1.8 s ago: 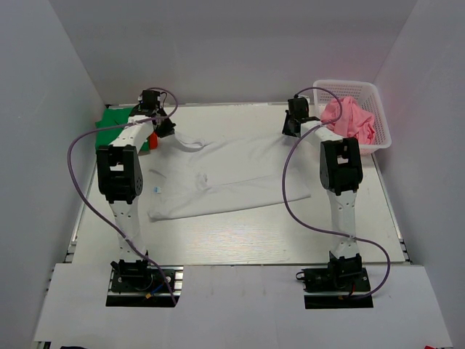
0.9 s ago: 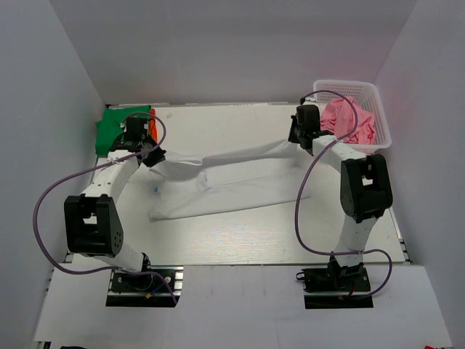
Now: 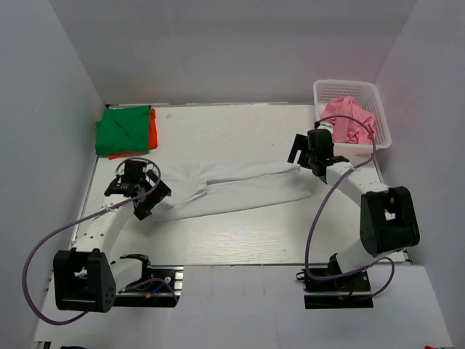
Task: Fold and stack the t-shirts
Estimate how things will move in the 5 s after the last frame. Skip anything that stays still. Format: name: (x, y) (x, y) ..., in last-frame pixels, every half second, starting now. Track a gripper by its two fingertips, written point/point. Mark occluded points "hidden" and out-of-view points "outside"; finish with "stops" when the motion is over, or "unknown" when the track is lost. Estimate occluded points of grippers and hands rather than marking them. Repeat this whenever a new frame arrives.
white t-shirt: (225, 189) (225, 189) (219, 180) (216, 179) (214, 179) (214, 179) (214, 179) (214, 179) (214, 179) (216, 168) (214, 156)
robot's left gripper: (151, 212)/(168, 195) (167, 186)/(183, 172) (181, 139)/(196, 127) (226, 117)/(235, 106) (227, 111)/(238, 101) (192, 113)/(211, 107) (178, 231)/(197, 221) (184, 245)/(196, 238) (191, 242)/(191, 242) (193, 215)/(193, 215) (194, 169)/(194, 169)
robot's right gripper: (292, 157)/(312, 162) (269, 156)/(287, 159) (249, 195)/(268, 193) (216, 245)/(224, 227) (215, 244)/(220, 223) (224, 235)/(235, 217) (235, 253)/(247, 236) (235, 245)/(238, 242) (235, 241)/(235, 241) (233, 221)/(233, 221) (232, 176)/(232, 176)

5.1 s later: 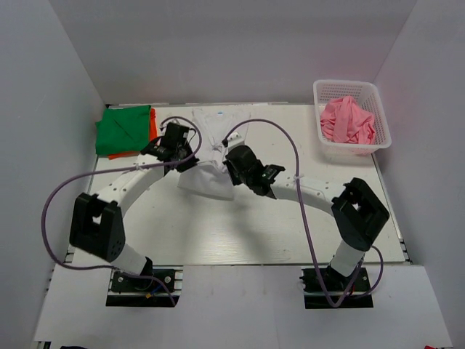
robot's left gripper: (194, 164)/(194, 164) (194, 146)/(194, 146) (185, 149)/(203, 140) (174, 160)/(192, 148) (162, 182)/(180, 167) (160, 195)/(179, 180) (161, 191)/(180, 177) (168, 192)/(185, 181) (173, 188)/(185, 180) (177, 182)/(184, 177) (184, 189)/(184, 189)
robot's right gripper: (233, 172)/(233, 172) (235, 153)/(235, 153) (231, 154)/(245, 150) (221, 159)/(237, 151) (197, 169)/(210, 159) (195, 148)/(211, 141) (213, 136)/(230, 133) (227, 167)/(245, 164) (220, 188)/(235, 189) (225, 187)/(228, 187) (234, 192)/(234, 192)

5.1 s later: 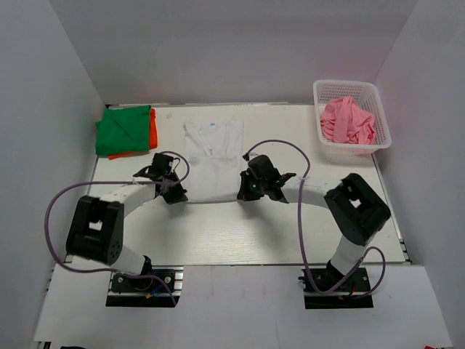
white t-shirt: (213, 162) (217, 175) (217, 170) (218, 168) (220, 165) (222, 160) (225, 158) stops
robot's left gripper: (186, 198)/(186, 198) (190, 195)/(190, 195) (186, 167)/(186, 167) (189, 146)/(189, 146) (195, 139)/(195, 139) (195, 141)/(199, 138) (186, 138)/(203, 127) (208, 133)/(223, 124) (213, 135)/(226, 125) (205, 117)/(221, 109) (190, 148)/(210, 144)
robot's right gripper: (238, 197)/(238, 197) (242, 200)/(242, 200) (248, 172)/(248, 172) (249, 157)/(249, 157) (250, 148)/(250, 148) (251, 146)/(251, 146) (249, 138)/(266, 141) (234, 142)/(247, 145) (238, 158)/(252, 161) (245, 154)/(261, 155) (255, 161)/(271, 160)

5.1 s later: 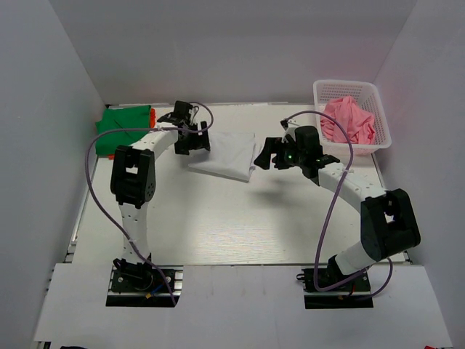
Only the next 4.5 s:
white t-shirt: (225, 156) (227, 156) (215, 151) (175, 134) (144, 119) (137, 117) (130, 125) (126, 127) (122, 127) (122, 127)
robot's left gripper: (190, 153)/(209, 149) (198, 152)/(211, 152) (199, 144)/(199, 144) (162, 112)/(162, 112) (129, 99)/(129, 99) (122, 98)/(122, 98) (109, 114)/(109, 114) (91, 122)/(113, 120) (113, 125)/(135, 117) (161, 147)/(179, 142)
robot's right gripper: (255, 162)/(271, 160) (260, 165)/(278, 163) (265, 168)/(283, 167) (263, 170)/(281, 168) (260, 165)/(278, 164) (257, 164)/(275, 163) (256, 161)/(273, 161) (254, 158)/(272, 158) (256, 160)/(274, 159) (267, 173)/(285, 172)

